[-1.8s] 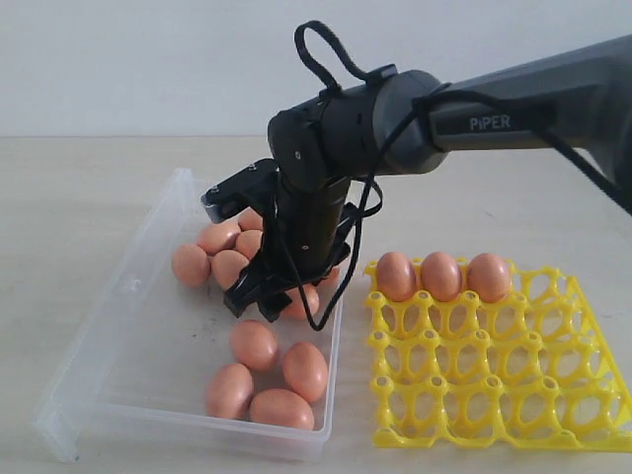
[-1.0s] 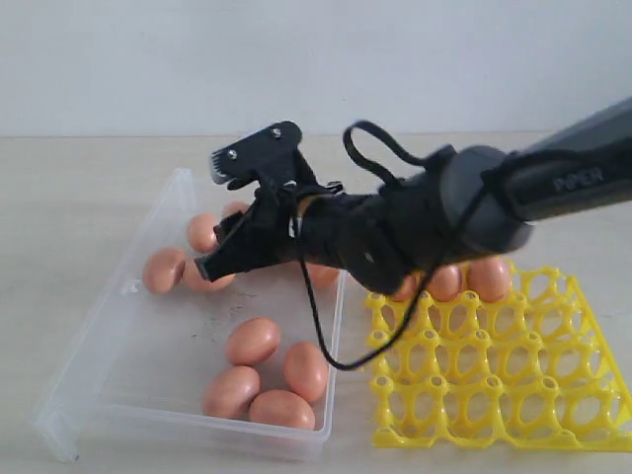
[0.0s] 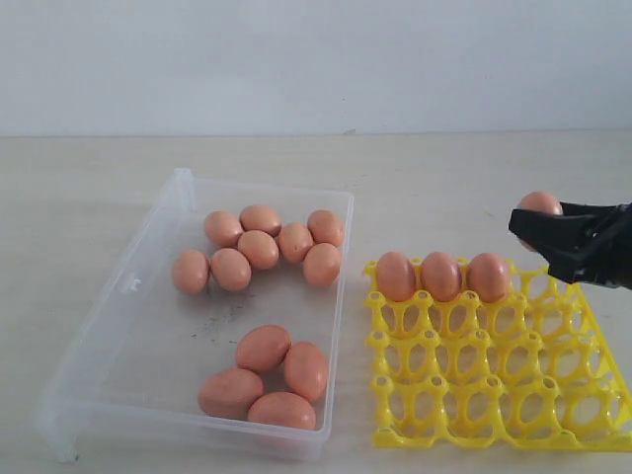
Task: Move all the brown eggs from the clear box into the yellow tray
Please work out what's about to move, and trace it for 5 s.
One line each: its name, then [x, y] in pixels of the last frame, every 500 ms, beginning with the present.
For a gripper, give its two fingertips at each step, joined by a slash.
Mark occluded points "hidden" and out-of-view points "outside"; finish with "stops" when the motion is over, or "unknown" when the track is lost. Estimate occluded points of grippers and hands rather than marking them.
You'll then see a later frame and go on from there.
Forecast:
yellow egg tray: [495, 355] [494, 353] [495, 349] [482, 353] stops
brown egg: [539, 220] [526, 264] [535, 270] [529, 276] [530, 281] [532, 282] [532, 282] [532, 282] [532, 282] hidden hidden
robot's right gripper: [513, 218]/[542, 210] [503, 265]/[529, 257] [515, 269]/[544, 261] [504, 278]/[536, 268] [508, 253]/[546, 241] [460, 211]/[464, 207] [323, 329]/[323, 328] [227, 288]/[225, 228] [162, 235]/[163, 224] [246, 312]/[241, 263] [201, 352]/[186, 300]

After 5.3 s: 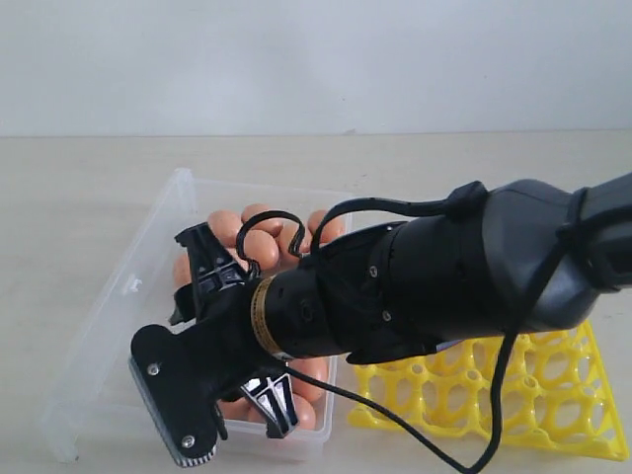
brown egg: hidden [261, 350] hidden hidden hidden [223, 336] [213, 367] [217, 378] [209, 253] [403, 257] [383, 294]
brown egg: [230, 393] [230, 393] [231, 394] [218, 404] [209, 406] [202, 403] [199, 416] [230, 422] stops
brown egg: [281, 414] [281, 414] [278, 417] [274, 424] [276, 426] [285, 425] stops
brown egg: [223, 228] [225, 228] [226, 229] [232, 234] hidden hidden hidden hidden hidden [235, 236] [235, 236]
brown egg: [260, 221] [260, 221] [262, 222] [269, 226] [272, 228] [272, 228] hidden hidden hidden [272, 228] [272, 228]
brown egg: [294, 242] [294, 242] [296, 244] [302, 250] hidden hidden [304, 252] [304, 252] hidden [304, 252] [304, 252]
brown egg: [325, 228] [325, 228] [327, 230] [333, 236] hidden hidden [336, 239] stops
robot's right gripper: [195, 369]/[172, 319] [250, 352]/[244, 301] [270, 361]/[263, 312] [251, 383]/[240, 334] [202, 338]/[202, 288] [203, 325]/[223, 281] [175, 380]/[201, 337] [186, 408]/[207, 368] [183, 258]/[221, 235] [370, 248]/[402, 235] [354, 296]/[371, 276]

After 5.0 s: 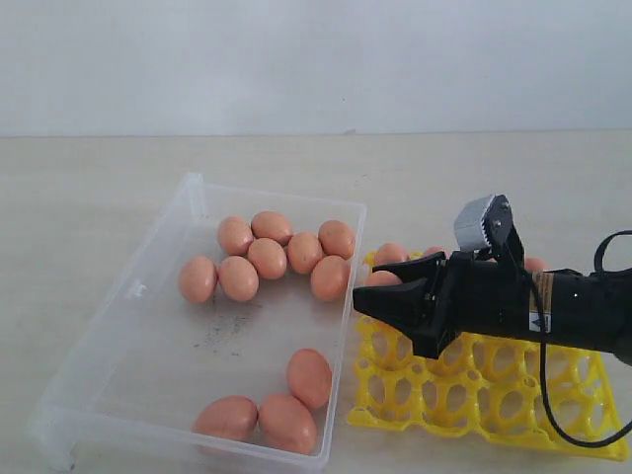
brown egg: [383, 294] [382, 294] [380, 294] [385, 298] [399, 306] [402, 303] [402, 303] hidden [402, 303] stops
robot's right gripper: [354, 296]/[371, 276] [348, 289]/[362, 266] [353, 308]/[363, 282] [357, 313]/[370, 287] [369, 305]/[385, 278] [331, 213]/[340, 190] [271, 352]/[271, 348] [296, 285]/[297, 281] [279, 327]/[285, 324] [267, 392]/[314, 371] [264, 372]/[318, 347]

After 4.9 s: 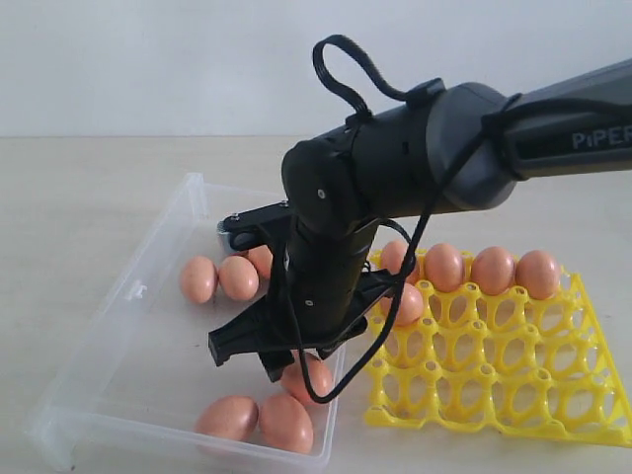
clear plastic box: [210, 322] [228, 324] [238, 326] stops
yellow egg tray: [495, 349] [495, 349] [495, 349] [495, 349] [495, 349] [495, 349] [495, 347] [497, 342] [498, 338] stops
brown egg: [402, 303] [402, 303] [402, 303] hidden [402, 303] [401, 303] [399, 300] [402, 297] [405, 293] stops
brown egg: [306, 378] [305, 347] hidden [355, 257] [453, 266] [444, 274] [441, 294] [445, 295] hidden hidden [453, 292]
brown egg: [227, 421] [246, 426] [261, 429] stops
brown egg: [285, 424] [312, 424] [334, 422] stops
brown egg: [197, 279] [206, 284] [211, 286] stops
brown egg: [238, 278] [247, 282] hidden [252, 283] stops
robot's right gripper: [271, 375]/[319, 353] [296, 398]/[333, 372] [229, 295]/[265, 271] [358, 252]/[399, 240] [444, 261]/[478, 249] [419, 273]/[442, 250] [418, 296]/[440, 274] [422, 295]/[447, 274] [414, 250]/[450, 226] [316, 332]/[316, 331] [301, 226]/[305, 222]

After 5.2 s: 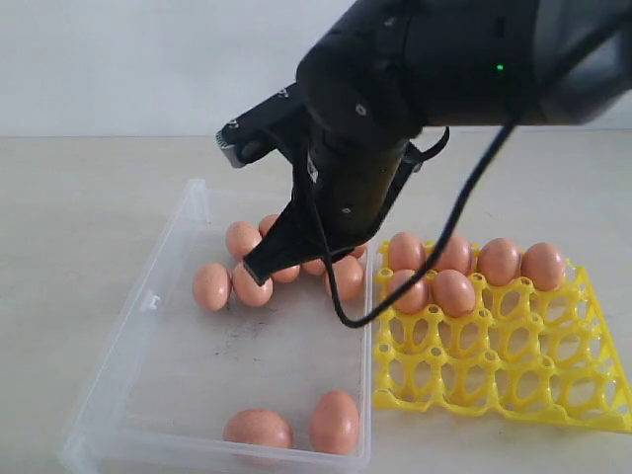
clear plastic box: [238, 326] [238, 326] [244, 326] [255, 326] [265, 327] [268, 327] [270, 326] [277, 322] [284, 319] stops
yellow egg tray: [499, 336] [499, 336] [500, 336] [509, 337] [519, 338] [522, 338] [524, 338] [527, 337] stops
brown egg: [543, 267] [543, 267] [545, 267] [554, 268] [563, 269] [567, 271] [568, 270] [570, 269] [573, 269] [573, 269] hidden
brown egg: [407, 291] [407, 291] [409, 291] [418, 292] [428, 294] [431, 294] [432, 295] [435, 295] [437, 296] [437, 296] hidden
brown egg: [453, 292] [453, 292] [455, 293] [464, 294] [474, 296] [477, 296] [478, 296] [482, 297] [486, 297] [486, 297] hidden
brown egg: [345, 277] [343, 278] [348, 278] [355, 281] [360, 284] [361, 284] [357, 282] [345, 275] [334, 269] hidden hidden
brown egg: [258, 433] [258, 433] [264, 433] [273, 434] [280, 435] [283, 435] [287, 431] [297, 420] [306, 409] [308, 416] [307, 416]
brown egg: [334, 422] [334, 422] [339, 423] [349, 426] [357, 429] [360, 430] [364, 425] [372, 413] [380, 402] stops
brown egg: [211, 286] [211, 286] [215, 286] [225, 286] [235, 286] [237, 286] [234, 285] [225, 281] [217, 277] [223, 283] [238, 323]
brown egg: [252, 283] [252, 283] [255, 284] [266, 285] [275, 286] [278, 286] [272, 290] [259, 297] [246, 305] [259, 310] [279, 348]
brown egg: [244, 241] [244, 241] [248, 241] [259, 241] [268, 241] [271, 242] [264, 242] [248, 244] [231, 245] [244, 232] [252, 223]
brown egg: [279, 231] [279, 231] [285, 232] [296, 233] [305, 233] [307, 233] [304, 232] [296, 231] [287, 229] [290, 241] [292, 238]
brown egg: [278, 262] [278, 262] [283, 263] [293, 264] [301, 264] [303, 265] [299, 265] [288, 265] [278, 266] [295, 273] hidden
brown egg: [315, 254] [315, 254] [319, 255] [329, 255] [338, 254] [340, 254] [340, 254] hidden hidden [337, 263] hidden
brown egg: [346, 239] [346, 239] [352, 240] [362, 241] [371, 243] [373, 243] [373, 243] hidden hidden [369, 234] hidden
robot's right gripper: [325, 253]/[329, 250] [306, 261]/[347, 254] [318, 268]/[357, 264] [335, 269]/[375, 264] [340, 282]/[379, 276] [343, 283]/[383, 277] [343, 292]/[380, 286] [337, 263]/[369, 248] [302, 258]/[336, 242] [343, 216]/[378, 192] [342, 255]/[334, 214]

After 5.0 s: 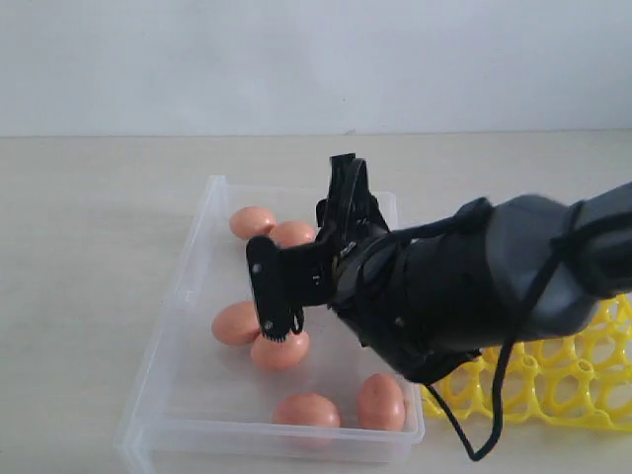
brown egg: hidden hidden hidden hidden hidden hidden hidden [560, 212] [614, 128] [607, 93] [574, 116]
brown egg: [238, 323] [246, 360] stops
brown egg: [279, 348] [292, 374] stops
brown egg: [252, 223] [276, 233] [279, 234] [284, 234] stops
brown egg: [292, 238] [301, 251] hidden [311, 255] stops
robot's right gripper: [342, 255]/[334, 214] [410, 194]/[454, 183] [314, 286]/[299, 246] [348, 211]/[346, 168] [491, 133]/[549, 113] [527, 218]/[573, 217] [517, 245]/[558, 235] [529, 213]/[523, 168] [503, 136]/[552, 76] [494, 155]/[550, 110] [470, 229]/[506, 177]

